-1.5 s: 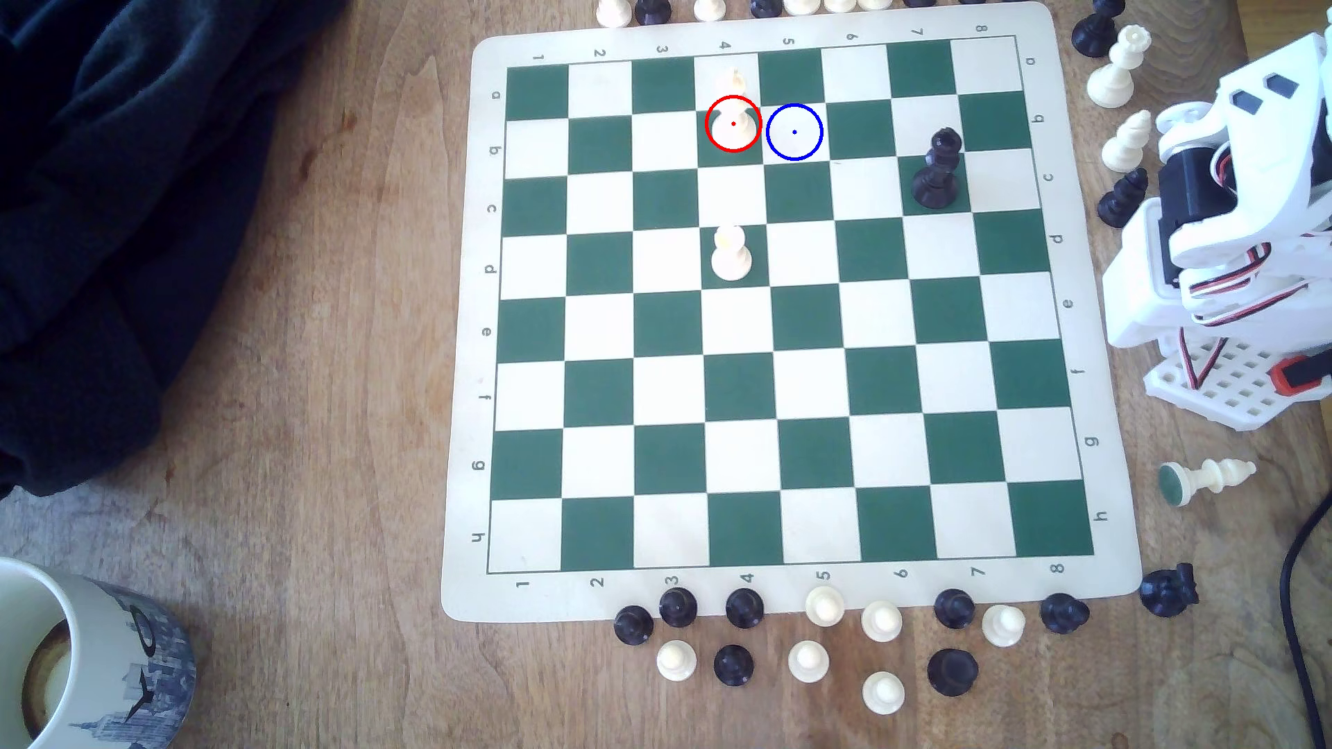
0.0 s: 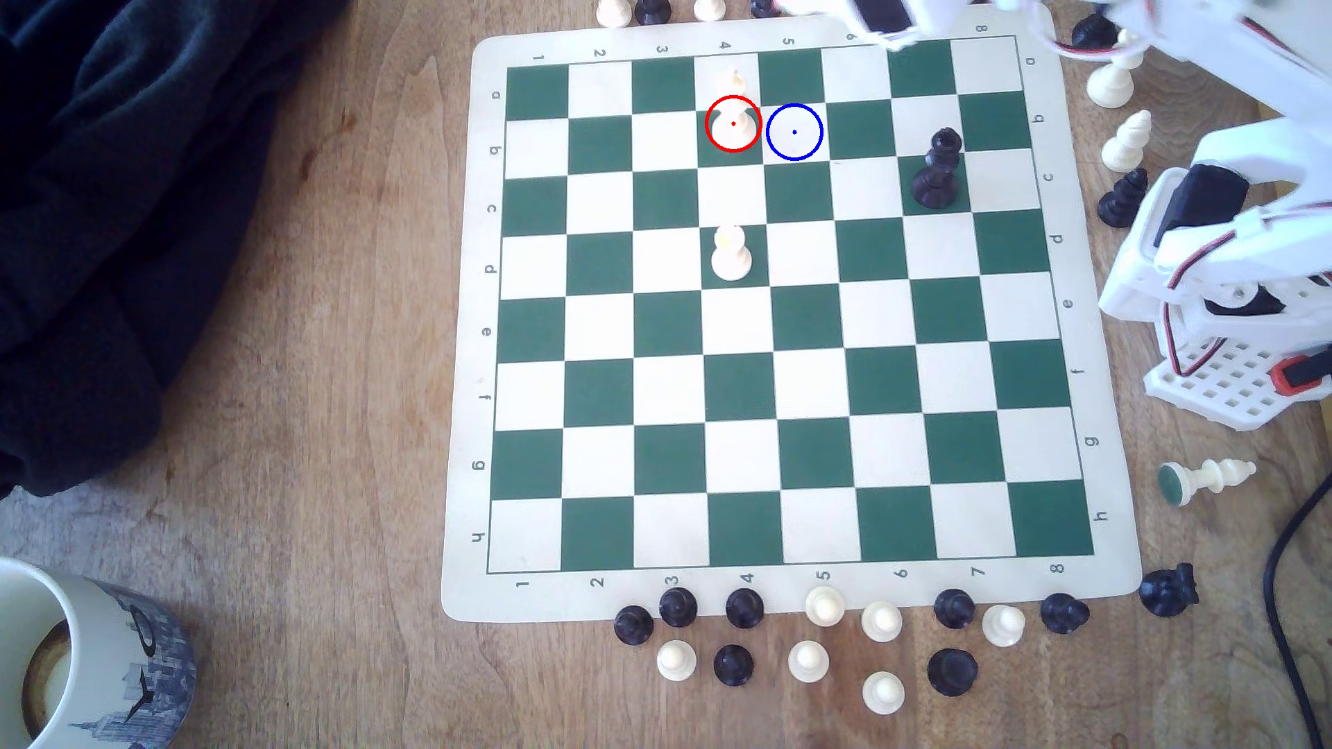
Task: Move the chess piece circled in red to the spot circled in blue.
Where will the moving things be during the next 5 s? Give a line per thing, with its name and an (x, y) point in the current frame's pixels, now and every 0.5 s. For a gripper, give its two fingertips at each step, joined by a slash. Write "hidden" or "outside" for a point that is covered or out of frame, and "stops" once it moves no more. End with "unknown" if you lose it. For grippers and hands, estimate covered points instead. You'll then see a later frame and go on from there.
white chess king: (733, 114) (733, 114) (733, 114) (733, 114) (733, 114) (733, 114) (735, 115) (759, 115) (790, 114) (794, 118) (797, 123)
gripper: (749, 8)/(754, 0) (735, 77)/(757, 48) (737, 119)/(760, 88) (725, 123)/(747, 94) (716, 116)/(736, 90) (714, 114)/(728, 95) (713, 116)/(724, 102) (724, 97)/(735, 81) (777, 112)/(788, 97) (767, 108)/(778, 94) (780, 111)/(790, 96)

